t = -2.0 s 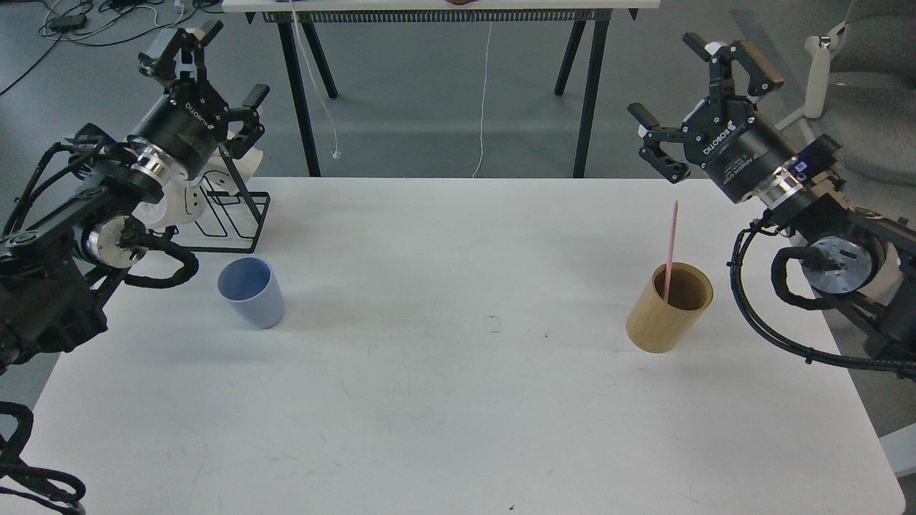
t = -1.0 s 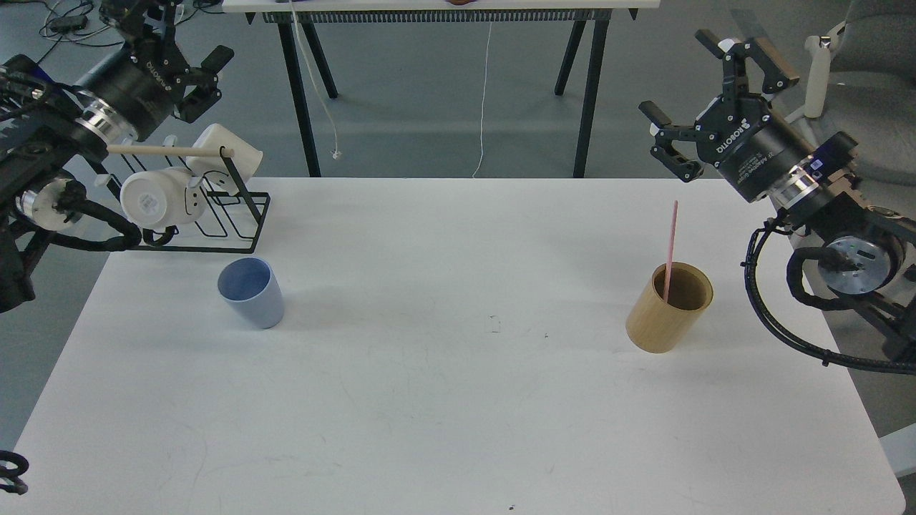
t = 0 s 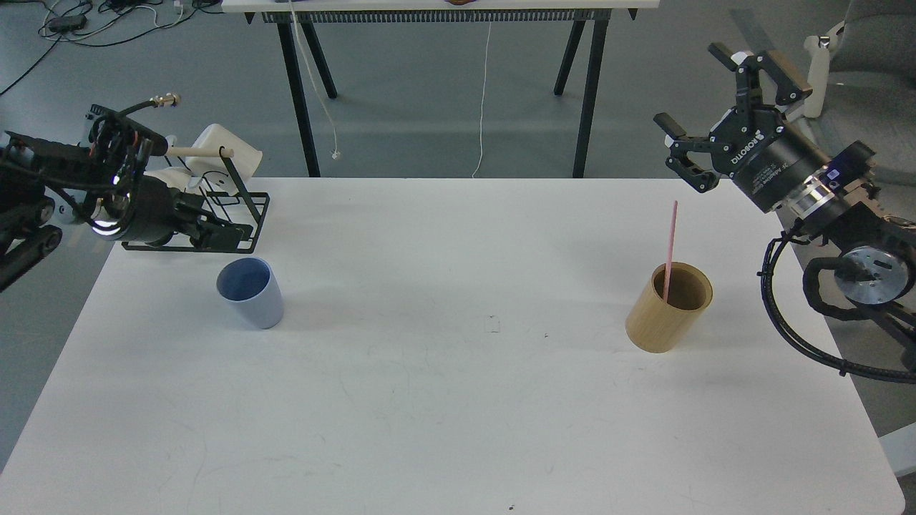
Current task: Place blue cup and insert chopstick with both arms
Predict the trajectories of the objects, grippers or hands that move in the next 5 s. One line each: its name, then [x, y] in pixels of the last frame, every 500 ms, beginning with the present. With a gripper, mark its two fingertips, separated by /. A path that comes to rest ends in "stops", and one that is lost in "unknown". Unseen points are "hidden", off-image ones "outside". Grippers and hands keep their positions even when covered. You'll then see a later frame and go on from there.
blue cup: [252, 292] [252, 292] [252, 292] [285, 267] [327, 236] [421, 255] [468, 305] [486, 324] [471, 314] [459, 306] [457, 305]
robot's left gripper: [249, 226]/[202, 200] [244, 263]/[199, 242] [243, 280]/[221, 271] [232, 278]/[232, 278] [300, 223]/[300, 223] [443, 253]/[443, 252] [481, 290]/[480, 290] [473, 303]/[472, 301] [446, 287]/[442, 283] [461, 288]/[438, 260] [460, 118]/[426, 136]
robot's right gripper: [708, 53]/[658, 117] [711, 53]/[662, 118] [716, 53]/[666, 117] [722, 54]/[671, 119] [826, 4]/[759, 73] [908, 27]/[835, 95] [899, 31]/[827, 98] [898, 37]/[826, 104] [892, 43]/[821, 109] [891, 44]/[821, 110] [822, 82]/[788, 143]

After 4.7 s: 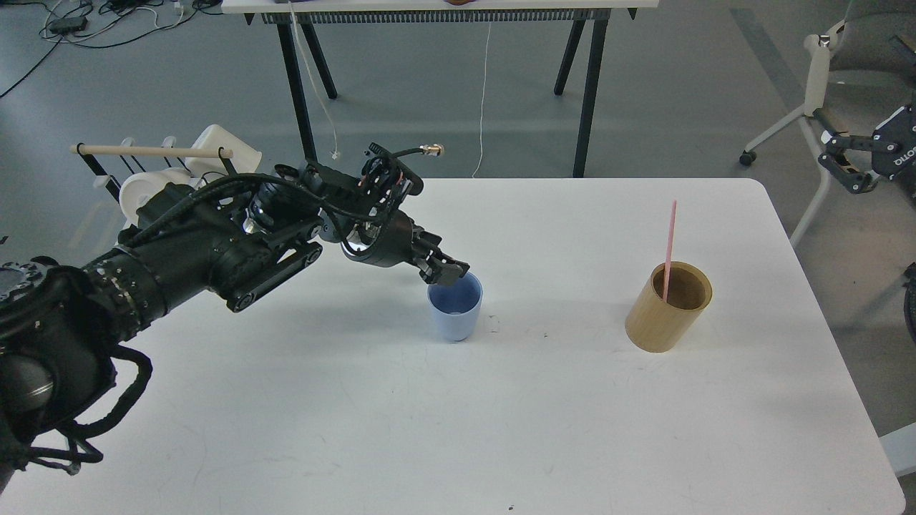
pink chopstick: [670, 263] [670, 263] [670, 263] [670, 263] [670, 263] [674, 254] [685, 193] [606, 137] [453, 187] [438, 234] [451, 261]
robot's left gripper: [468, 263]/[433, 235] outside/[396, 59] outside/[372, 55] [346, 14]/[367, 77] [338, 29]/[360, 90] [339, 29]/[360, 90] [335, 37]/[357, 98] [270, 116]/[288, 168] [258, 131]/[275, 181] stops
robot's right gripper: [887, 46]/[818, 112] [822, 94]/[822, 140] [746, 203]/[785, 206] [662, 232]/[699, 227] [626, 224]/[644, 220] [651, 214]/[653, 214] [705, 141]/[705, 141] [574, 58]/[574, 58] [415, 148]/[415, 148] [410, 184]/[417, 179] [413, 199]/[451, 173]

